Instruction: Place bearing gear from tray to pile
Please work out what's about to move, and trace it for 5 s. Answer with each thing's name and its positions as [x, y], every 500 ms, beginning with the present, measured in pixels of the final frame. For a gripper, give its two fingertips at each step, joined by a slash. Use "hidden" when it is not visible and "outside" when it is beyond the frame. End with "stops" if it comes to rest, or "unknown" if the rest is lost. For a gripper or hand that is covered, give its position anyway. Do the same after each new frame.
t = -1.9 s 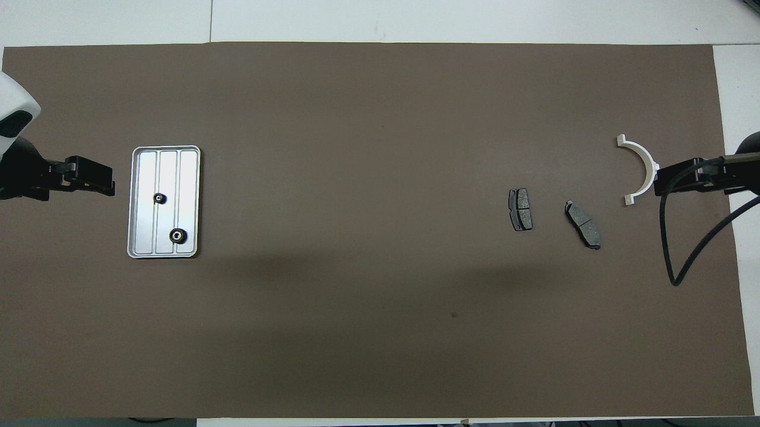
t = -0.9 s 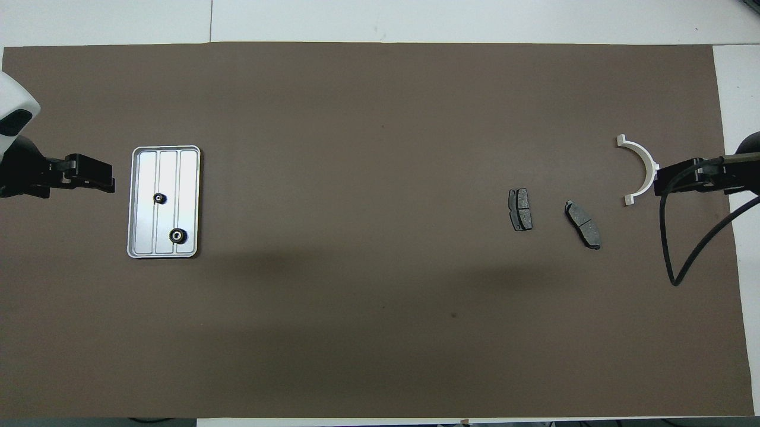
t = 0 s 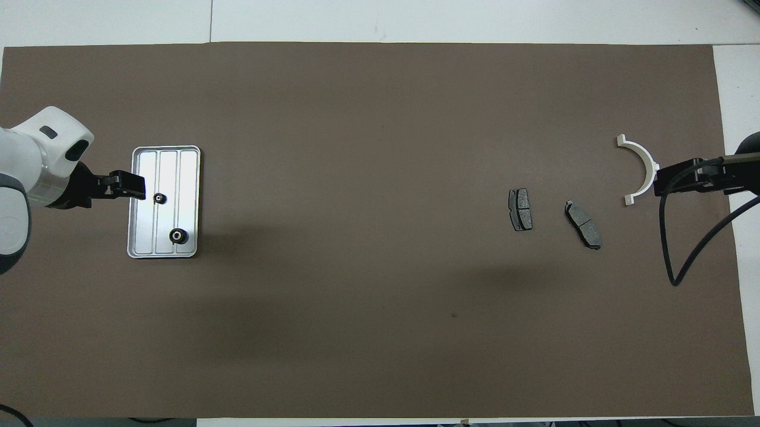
robot's left gripper: [138, 192]/[87, 200] [153, 208]/[113, 215] [179, 213]/[144, 219] [185, 224]/[154, 230] [186, 230]/[156, 235] [187, 232]/[160, 237] [186, 231]/[160, 235] [181, 230]/[165, 233] [226, 196]/[210, 202] [340, 192]/[324, 200] [386, 198]/[372, 205]
robot's right gripper: [725, 187]/[659, 188] [724, 187]/[659, 188] [723, 188]/[658, 189] [722, 189]/[657, 191] [722, 189]/[657, 191] [722, 189]/[657, 191] [722, 189]/[657, 191] [723, 188]/[659, 193] [732, 188]/[667, 192] [738, 188]/[673, 192] [739, 188]/[676, 191]

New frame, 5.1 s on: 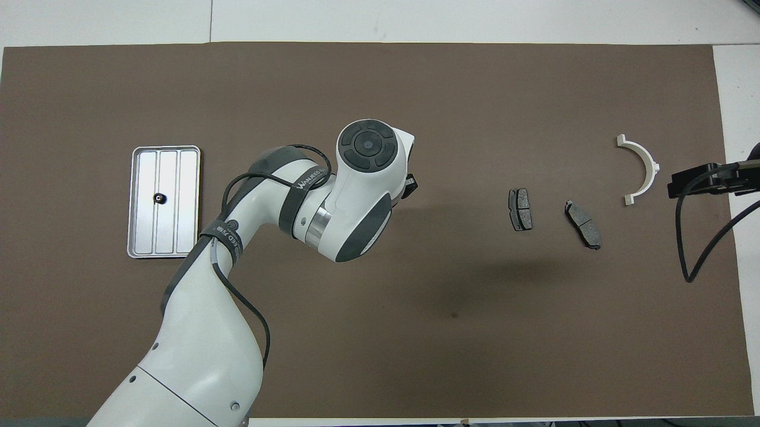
robot's left gripper: [389, 200]/[375, 207] [403, 211]/[389, 217] [404, 210]/[391, 217] [404, 211]/[390, 218] [402, 198]/[371, 215] [332, 170]/[291, 191] [230, 176]/[194, 184] [177, 186]/[145, 190] [158, 188]/[131, 192] [162, 193]/[136, 198] [164, 195]/[138, 201]
robot's right gripper: [736, 188]/[674, 191] [722, 188]/[662, 190] [712, 186]/[654, 190] [701, 183]/[645, 186] [673, 169]/[621, 174] [572, 164]/[524, 166] [460, 209]/[411, 207] [438, 204]/[391, 201] [424, 216]/[381, 216] [420, 217]/[378, 219] [416, 214]/[375, 216]

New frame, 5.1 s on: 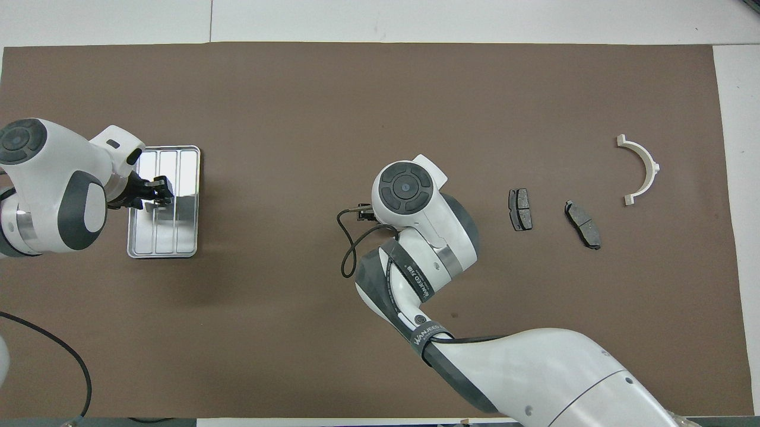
small black bearing gear: [159, 198] [159, 198] [159, 198] [159, 198] [160, 198] [171, 195] [243, 177] hidden hidden hidden hidden
robot's left gripper: [166, 197]/[139, 203] [164, 198]/[142, 203] [168, 198]/[146, 203] [167, 196]/[146, 201] [164, 196]/[150, 199] [172, 192]/[162, 194] [261, 173]/[250, 177] [373, 189]/[363, 195] [399, 209]/[390, 213] stops
robot's right gripper: [415, 214]/[374, 215] [413, 212]/[372, 214] [411, 214]/[375, 216] [401, 214]/[386, 214] [465, 158]/[448, 160] [608, 111]/[592, 117] [609, 139]/[595, 145] [601, 159]/[588, 165] [606, 161]/[587, 170] [612, 135]/[570, 150] [588, 127]/[544, 142]

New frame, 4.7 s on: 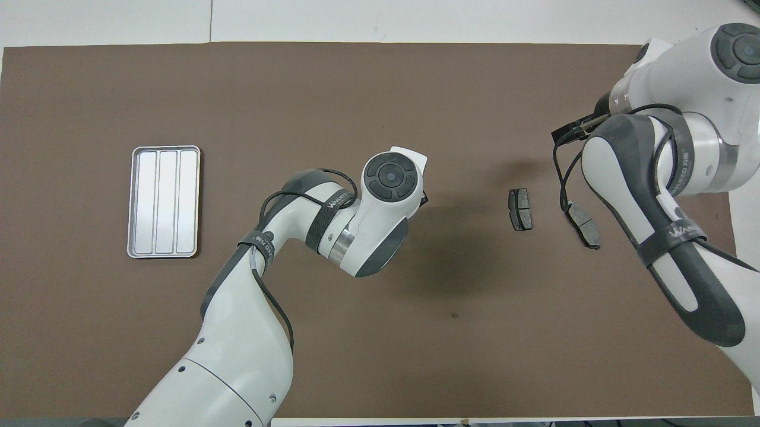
robot's left gripper: [399, 212]/[390, 216] [402, 209]/[384, 218] [378, 170]/[340, 194] [263, 158]/[214, 184] [173, 167]/[117, 187] [127, 169]/[71, 187] [103, 179]/[42, 197] [88, 201]/[26, 216] [90, 190]/[29, 203] [99, 194]/[38, 205] [100, 194]/[39, 202]
robot's right gripper: [603, 124]/[559, 139] [590, 130]/[545, 141] [541, 145]/[495, 149] [442, 191]/[395, 188] [403, 213]/[358, 213] [417, 200]/[374, 202] [419, 208]/[378, 211] [417, 210]/[379, 212] [414, 209]/[377, 211] [404, 211]/[385, 212] [406, 204]/[396, 204]

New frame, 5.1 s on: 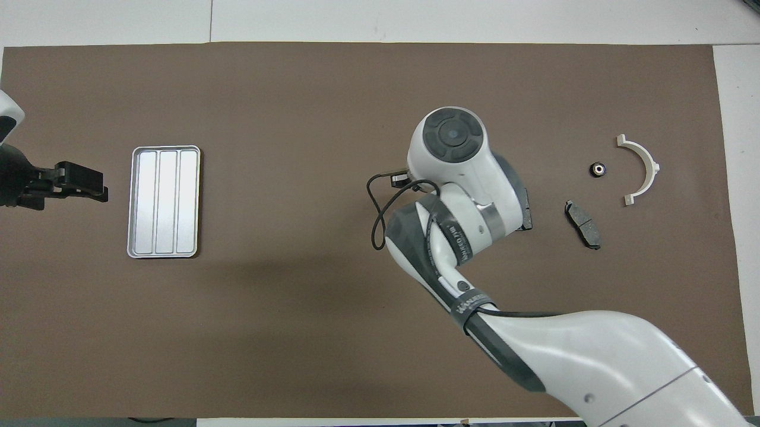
robot's right gripper: [425, 185]/[414, 186] [544, 134]/[533, 137] [565, 145]/[555, 149] [569, 162]/[559, 166] [566, 172]/[557, 177] [571, 168]/[551, 177] [592, 136]/[548, 154] [659, 150]/[597, 163] [723, 162]/[656, 171] [726, 179]/[661, 184] [736, 186]/[670, 186]

